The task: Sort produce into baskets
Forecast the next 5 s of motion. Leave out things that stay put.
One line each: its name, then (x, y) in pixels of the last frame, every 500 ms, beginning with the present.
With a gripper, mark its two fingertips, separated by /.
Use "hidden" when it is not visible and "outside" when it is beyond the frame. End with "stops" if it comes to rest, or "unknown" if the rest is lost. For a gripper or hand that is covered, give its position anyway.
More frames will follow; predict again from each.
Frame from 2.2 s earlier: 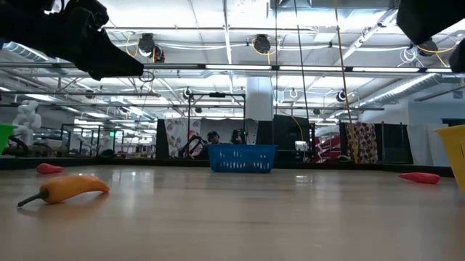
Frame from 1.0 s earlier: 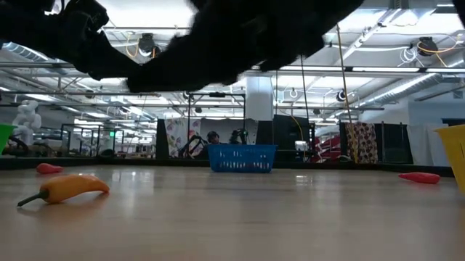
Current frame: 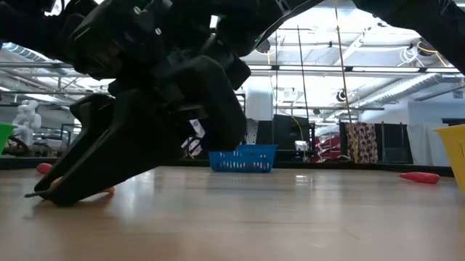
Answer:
orange chili pepper: (74, 186) (135, 166) (308, 85) (452, 73) hidden hidden hidden hidden hidden hidden hidden
robot's left gripper: (142, 75)/(141, 72) (142, 75)/(141, 72) (142, 75)/(141, 72) (142, 75)/(141, 72) (142, 75)/(141, 71) (142, 75)/(141, 71) (142, 75)/(141, 72) (134, 86)/(136, 87) (111, 96)/(115, 94) stops
robot's right gripper: (58, 209)/(45, 204) (115, 204)/(113, 204) (309, 82)/(303, 90) outside outside outside (305, 37)/(297, 43) (126, 49)/(134, 53) (42, 111)/(57, 112) (34, 117)/(46, 117) (37, 144)/(50, 142)

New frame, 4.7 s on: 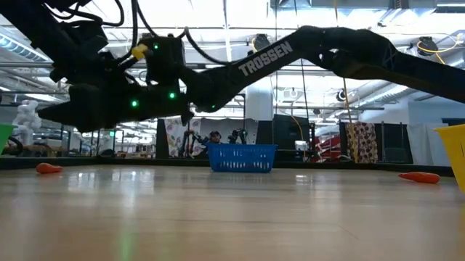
red chili pepper: (49, 169) (49, 169) (47, 168) (46, 168) (46, 168) (47, 169) (62, 158) (85, 140) (100, 129) (102, 127) (104, 126)
robot's left gripper: (109, 96)/(115, 94) (114, 96)/(120, 93) (95, 72)/(100, 66) (44, 113)/(51, 110) (45, 153)/(52, 153) (35, 175)/(43, 175) (45, 166)/(45, 166) (94, 137)/(94, 136) (89, 134)/(88, 133) (94, 131)/(92, 130) (98, 129)/(96, 128)
robot's right gripper: (38, 114)/(49, 113) (48, 152)/(61, 150) (45, 131)/(57, 131) (110, 129)/(115, 130) (121, 131)/(124, 132) (121, 131)/(124, 133) (123, 133)/(126, 135) (111, 124)/(115, 126) (103, 115)/(108, 118) (105, 116)/(110, 118) (107, 117)/(110, 118)

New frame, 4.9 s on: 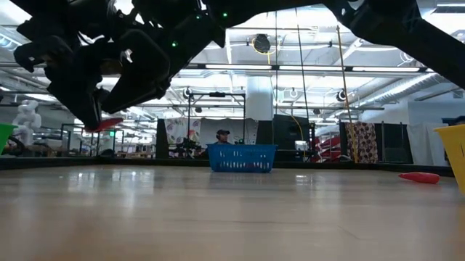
red chili pepper: (103, 125) (105, 133) (105, 134) (103, 132) (100, 131) (120, 112) (141, 92) (154, 77) (160, 69) (163, 69) (168, 72)
robot's left gripper: (98, 129)/(96, 128) (99, 139)/(99, 139) (99, 140)/(99, 139) (98, 138)/(97, 137) (93, 137)/(91, 136) (116, 123)/(114, 122) (146, 94)/(145, 93) (154, 84)/(153, 83) (162, 73)/(161, 72) (165, 76)/(164, 75) (166, 78)/(164, 76)
robot's right gripper: (107, 117)/(111, 118) (130, 112)/(132, 114) (140, 113)/(143, 115) (134, 114)/(136, 117) (133, 127)/(134, 130) (169, 72)/(170, 74) (176, 74)/(178, 77) (168, 58)/(170, 64) (168, 57)/(171, 63) (168, 53)/(169, 55) (168, 55)/(168, 55)

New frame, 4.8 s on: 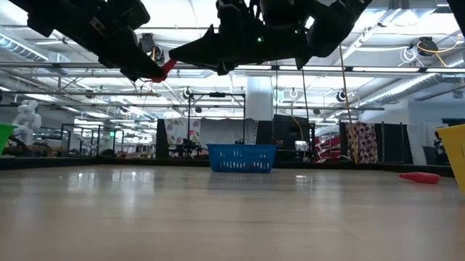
red chili pepper: (165, 70) (173, 74) (216, 67) (400, 22) hidden hidden hidden hidden hidden hidden hidden
red chili pepper: (421, 178) (421, 178) (421, 178) (421, 178) (421, 178) (421, 178) (421, 178) (421, 178) (421, 178) (420, 176) (390, 120)
robot's left gripper: (166, 77)/(164, 76) (166, 79)/(164, 76) (164, 87)/(158, 79) (173, 81)/(174, 77) (186, 63)/(188, 59) (187, 62)/(188, 57) (187, 63)/(188, 58) (183, 73)/(184, 69) stops
robot's right gripper: (168, 55)/(169, 55) (169, 56)/(169, 56) (195, 60)/(195, 60) (367, 13)/(367, 13) outside outside (436, 132)/(437, 133) (415, 168)/(420, 168) (415, 183)/(422, 182) (415, 182)/(416, 182) (337, 119)/(337, 120)

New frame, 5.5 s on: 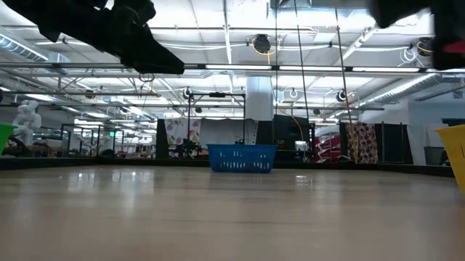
robot's left gripper: (184, 72)/(183, 67) (184, 72)/(183, 65) (189, 45)/(189, 33) outside outside (143, 12)/outside (134, 56)/(129, 44) (133, 70)/(128, 57) (133, 75)/(129, 64) stops
robot's right gripper: outside outside outside (380, 54)/(354, 62) (303, 47)/(298, 53) (326, 49)/(326, 49) (341, 67)/(341, 67) (351, 91)/(351, 91) (360, 97)/(360, 97) stops

